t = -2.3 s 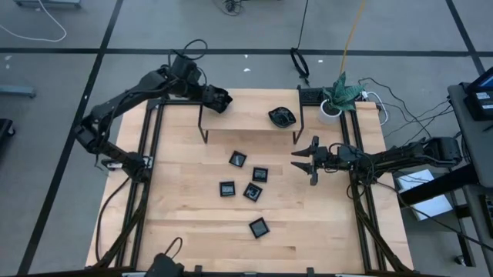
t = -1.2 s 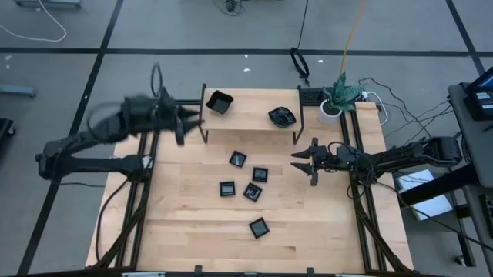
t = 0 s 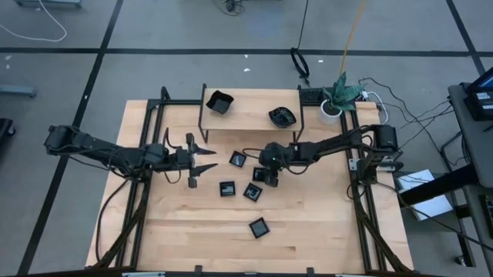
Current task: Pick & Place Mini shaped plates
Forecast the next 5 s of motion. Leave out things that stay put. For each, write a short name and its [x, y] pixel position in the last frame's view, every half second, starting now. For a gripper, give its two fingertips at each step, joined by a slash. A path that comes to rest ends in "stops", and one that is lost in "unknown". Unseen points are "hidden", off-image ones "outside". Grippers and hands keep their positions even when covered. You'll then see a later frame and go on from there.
small black square plate: [260, 175] [260, 173] [259, 174] [256, 164] [247, 138] [248, 125] [250, 122] stops
robot's right gripper: [260, 171]/[261, 165] [261, 171]/[262, 166] [262, 168]/[262, 168] [260, 167]/[260, 167] [250, 136]/[250, 136] [255, 116]/[255, 116] [256, 115]/[256, 115] [255, 112]/[257, 109] [244, 150]/[245, 143] [251, 187]/[253, 180] [256, 190]/[258, 184]

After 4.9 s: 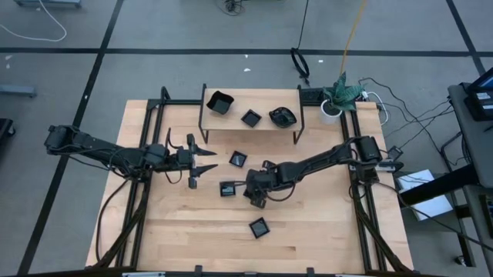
small black square plate: [253, 192] [252, 192] [249, 184] [246, 176] [246, 159] [249, 129] [250, 117] stops
robot's right gripper: [254, 189]/[256, 183] [256, 189]/[258, 185] [256, 187]/[256, 187] [253, 182]/[253, 182] [251, 139]/[251, 139] [260, 110]/[260, 110] [255, 114]/[255, 114] [257, 111]/[257, 111] [253, 117]/[255, 114] [246, 192]/[244, 182] [257, 218]/[255, 210]

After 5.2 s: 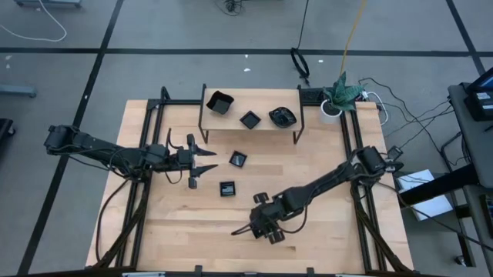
small black square plate: [259, 228] [259, 228] [259, 228] [255, 228] [245, 187] [249, 119] [251, 115] [250, 118] stops
robot's right gripper: [260, 227]/[258, 219] [258, 225]/[256, 219] [259, 223]/[257, 218] [255, 221]/[255, 220] [246, 182]/[246, 182] [257, 111]/[257, 111] [257, 111]/[257, 111] [256, 114]/[257, 113] [254, 114]/[256, 111] [273, 156]/[273, 151] [287, 165]/[287, 160]

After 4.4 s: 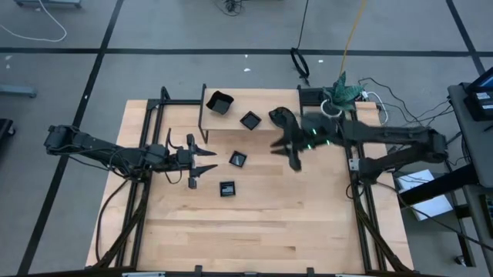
small black square plate: [238, 159] [238, 159] [238, 159] [238, 159] [238, 159] [238, 159] [238, 159] [236, 158] [236, 159] [241, 158] [248, 156]
robot's left gripper: [218, 154]/[218, 165] [218, 153]/[218, 164] [217, 153]/[218, 164] [220, 150]/[225, 158] [238, 164]/[240, 173] [236, 159]/[238, 168] [236, 160]/[240, 168] [228, 151]/[235, 155] [226, 152]/[233, 156] [230, 156]/[231, 156] [240, 157]/[240, 157]
robot's right gripper: [270, 149]/[271, 144] [285, 164]/[285, 159] [293, 168]/[293, 163] [295, 167]/[294, 162] stops

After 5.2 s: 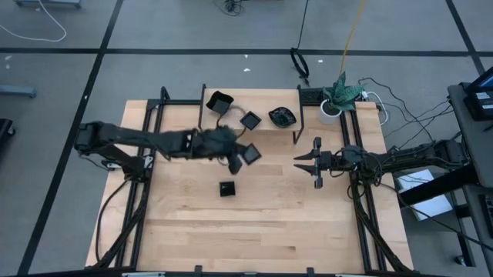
small black square plate: [250, 155] [251, 141] [251, 127] [251, 119] stops
small black square plate: [227, 189] [227, 189] [227, 189] [227, 189] [227, 189] [227, 189] [227, 189] [227, 189] [228, 190] [230, 185] [239, 174]
robot's left gripper: [248, 148]/[248, 148] [244, 112]/[244, 112] [248, 112]/[249, 113] [245, 110]/[247, 112] [242, 139]/[243, 143] [231, 180]/[231, 184] [225, 177]/[226, 181] [224, 176]/[226, 186] [223, 180]/[224, 187] [224, 181]/[225, 182] [227, 177]/[227, 177]

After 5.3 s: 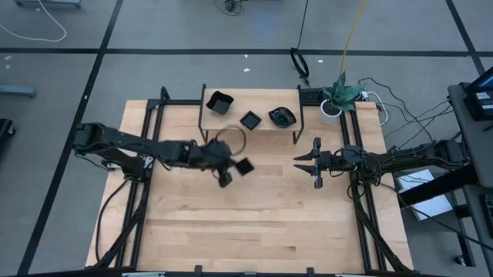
small black square plate: [244, 167] [248, 146] [251, 125] [252, 121] [252, 122] [252, 122] [252, 119] stops
robot's left gripper: [237, 164]/[237, 164] [239, 110]/[239, 110] [242, 117]/[242, 117] [240, 112]/[242, 114] [248, 125]/[249, 128] [254, 138]/[254, 139] [250, 126]/[250, 127] [235, 133]/[236, 135] [203, 146]/[203, 146] [199, 158]/[199, 160] [196, 165]/[196, 167]

